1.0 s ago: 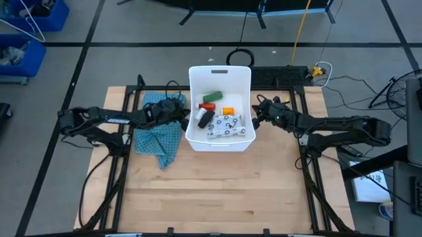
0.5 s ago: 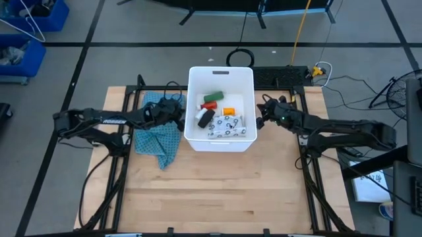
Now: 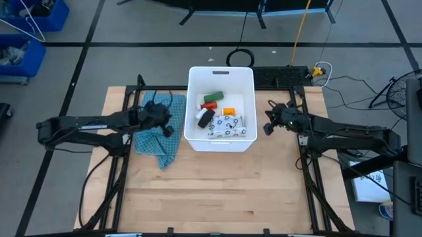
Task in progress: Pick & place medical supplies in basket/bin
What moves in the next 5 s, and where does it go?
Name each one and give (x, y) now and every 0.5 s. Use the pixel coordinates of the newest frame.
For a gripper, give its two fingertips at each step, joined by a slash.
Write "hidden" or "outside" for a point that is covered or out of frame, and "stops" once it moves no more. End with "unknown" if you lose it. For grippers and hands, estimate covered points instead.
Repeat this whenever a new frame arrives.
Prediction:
robot's left gripper: (173, 114)/(173, 114) (174, 137)/(174, 137) (172, 151)/(172, 151) (174, 142)/(174, 142) (170, 138)/(170, 138) (165, 139)/(165, 139) stops
robot's right gripper: (264, 109)/(264, 109) (262, 134)/(262, 134) (266, 139)/(266, 139) (266, 136)/(266, 136) stops

